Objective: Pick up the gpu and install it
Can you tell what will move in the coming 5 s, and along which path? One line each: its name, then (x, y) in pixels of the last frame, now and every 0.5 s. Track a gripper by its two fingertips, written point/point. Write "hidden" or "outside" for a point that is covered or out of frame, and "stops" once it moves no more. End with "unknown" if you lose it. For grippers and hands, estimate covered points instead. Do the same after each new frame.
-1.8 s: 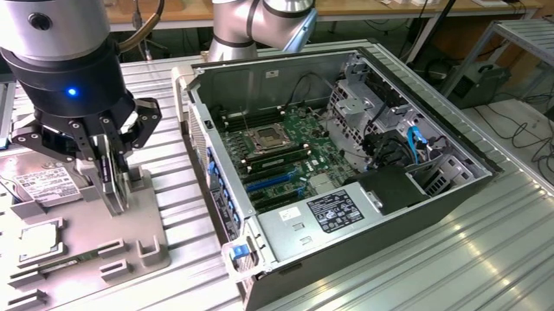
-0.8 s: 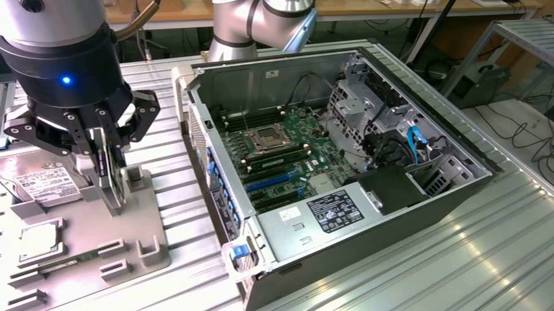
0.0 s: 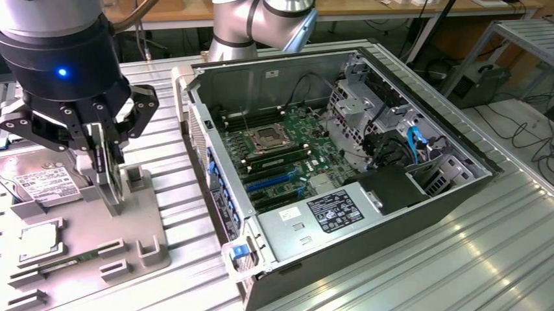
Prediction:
graphics card with black fan: (104, 162) (103, 159) (102, 156) (101, 153) (98, 145) (94, 136) (94, 131) (94, 128) (94, 125) (98, 123) (106, 122)
gripper: (119, 161)/(102, 164) (117, 158)/(100, 161) (116, 155)/(99, 158) (115, 153)/(98, 156) (114, 149)/(96, 152) (109, 138)/(91, 141) (105, 128)/(86, 131) (107, 127)/(88, 130) (108, 127)/(88, 130) (112, 126)/(93, 129) (121, 125)/(102, 128)

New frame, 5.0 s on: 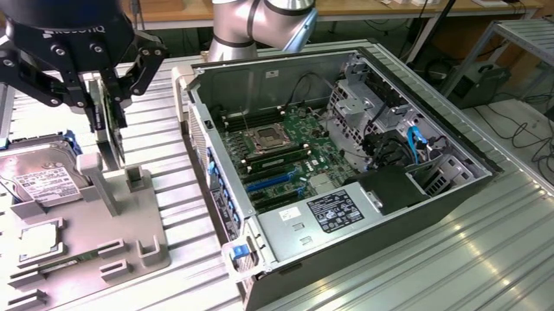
graphics card with black fan: (106, 122) (115, 120) (124, 118) (133, 117) (141, 115) (149, 114) (156, 113) (164, 111) (174, 110) (181, 109) (187, 108)
gripper: (121, 125)/(102, 128) (129, 123)/(110, 127) (138, 122)/(120, 125) (146, 121)/(128, 124) (152, 120)/(135, 123) (158, 119)/(142, 122) (164, 118)/(148, 121) (171, 117)/(154, 120) (180, 115)/(164, 118) (186, 114)/(170, 117) (191, 113)/(176, 116)

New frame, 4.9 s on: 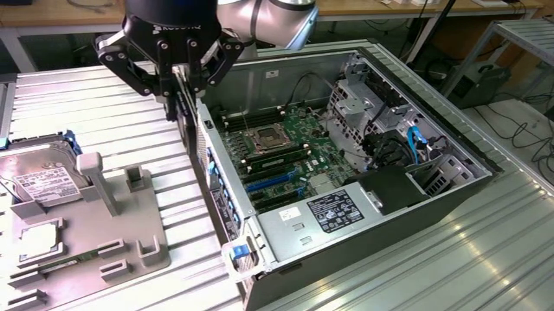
graphics card with black fan: (186, 108) (191, 107) (196, 107) (200, 106) (205, 105) (211, 104) (215, 103) (218, 103) (222, 102) (228, 101) (233, 100)
gripper: (190, 114)/(175, 116) (195, 113)/(179, 116) (199, 112)/(184, 115) (203, 112)/(188, 114) (209, 111)/(194, 113) (214, 110)/(199, 112) (218, 109)/(203, 112) (221, 109)/(207, 111) (225, 108)/(211, 111) (229, 107)/(215, 110) (235, 107)/(221, 109)

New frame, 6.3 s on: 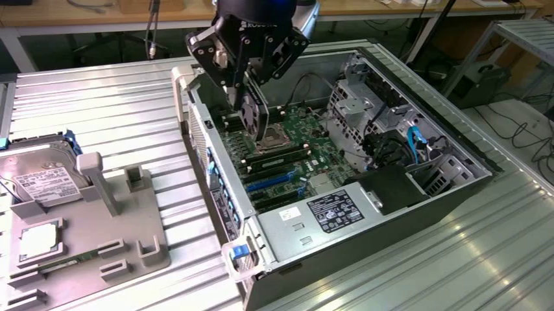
graphics card with black fan: (248, 98) (258, 96) (267, 95) (276, 94) (286, 92) (297, 90) (308, 88) (313, 87) (319, 86) stops
gripper: (251, 104)/(238, 106) (260, 103)/(247, 105) (267, 102)/(255, 104) (275, 100)/(263, 103) (285, 99)/(274, 101) (296, 97)/(285, 99) (308, 95)/(297, 97) (320, 93)/(310, 95) stops

